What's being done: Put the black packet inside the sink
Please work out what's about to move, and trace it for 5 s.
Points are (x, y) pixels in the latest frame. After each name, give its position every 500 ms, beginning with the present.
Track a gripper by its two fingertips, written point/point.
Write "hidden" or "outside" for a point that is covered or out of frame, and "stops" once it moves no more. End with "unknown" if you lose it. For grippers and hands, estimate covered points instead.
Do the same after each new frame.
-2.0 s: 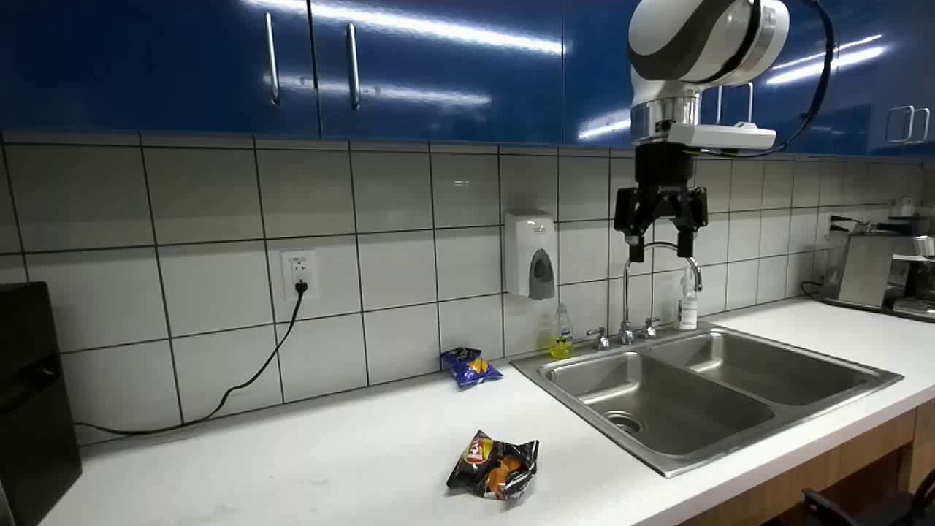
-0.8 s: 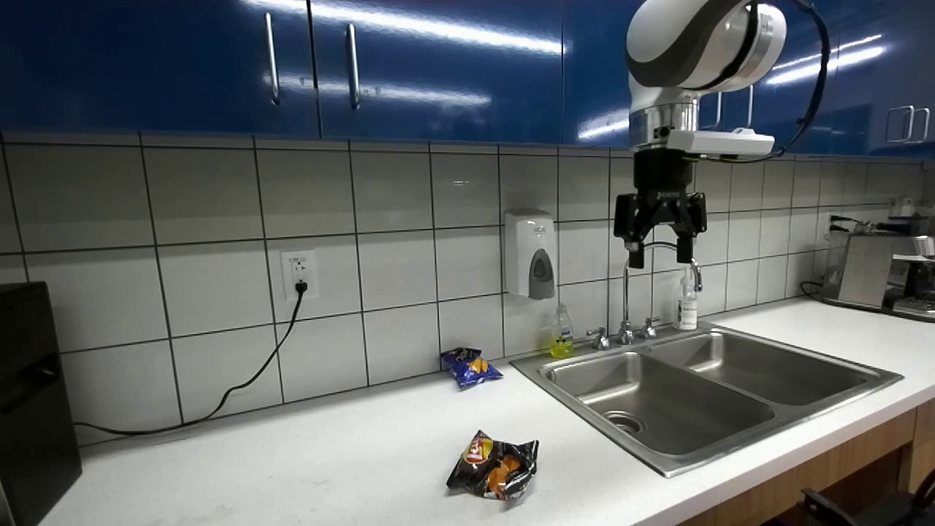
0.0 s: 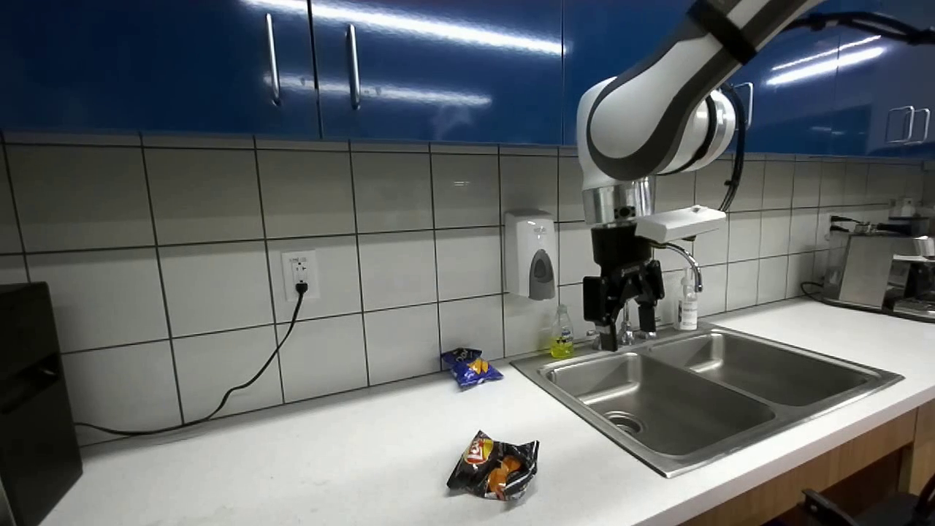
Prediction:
gripper: (644, 330)/(612, 348) (614, 379)/(586, 399) (588, 407)/(566, 430) (564, 420)/(546, 445) (541, 427)/(526, 455) (522, 430)/(508, 458) (512, 428)/(498, 458) (507, 434)/(494, 460) (502, 448)/(498, 458) (501, 455)/(501, 455) (502, 447)/(502, 447)

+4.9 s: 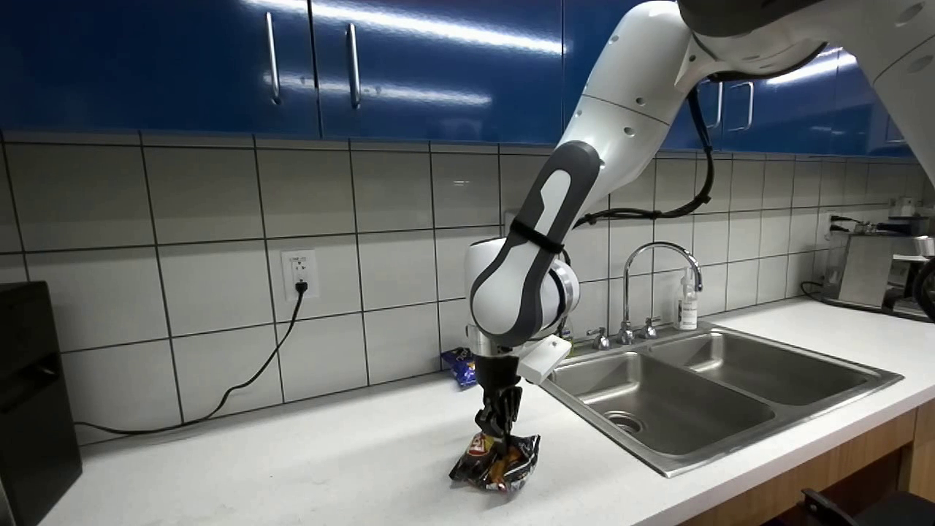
black chip packet: (495, 462) (494, 441) (510, 414) (528, 385) (564, 362) (605, 340) (625, 342) (640, 349) (647, 375) (654, 403) (660, 428)
gripper: (503, 451)/(503, 451) (500, 431)/(500, 432) (504, 410)/(504, 411) (528, 380)/(528, 380) (572, 353)/(572, 353) (609, 337)/(609, 337) (634, 328)/(634, 328) (644, 343)/(643, 343) (653, 371)/(652, 371) (664, 400)/(663, 400) (667, 423)/(667, 423)

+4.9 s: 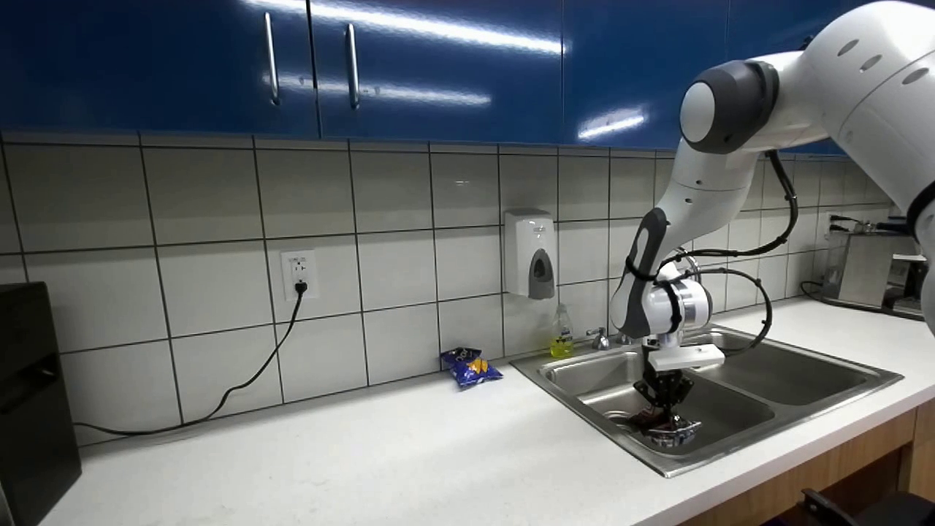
gripper: (667, 421)/(667, 421) (666, 428)/(665, 429) (664, 429)/(664, 429) (664, 429)/(664, 429) (664, 431)/(663, 431) (664, 438)/(663, 438) (666, 444)/(666, 444) (675, 442)/(657, 446) (679, 428)/(645, 435) (673, 415)/(639, 422) (660, 401)/(626, 407)

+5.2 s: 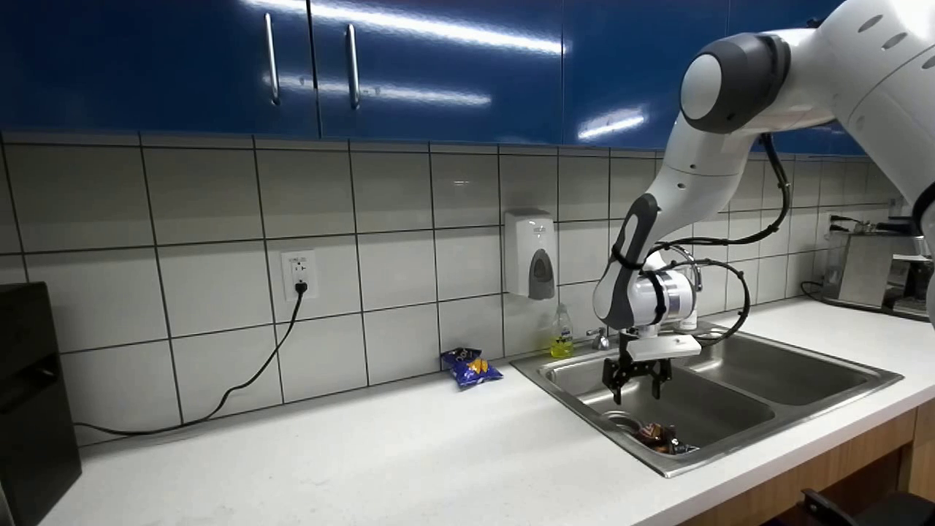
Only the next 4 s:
gripper: (654, 397)/(620, 403) (642, 396)/(607, 403) (629, 408)/(597, 421) (622, 420)/(591, 435) (615, 434)/(584, 450) (602, 442)/(569, 459) (595, 436)/(559, 451) (598, 425)/(561, 439) (604, 423)/(566, 437)

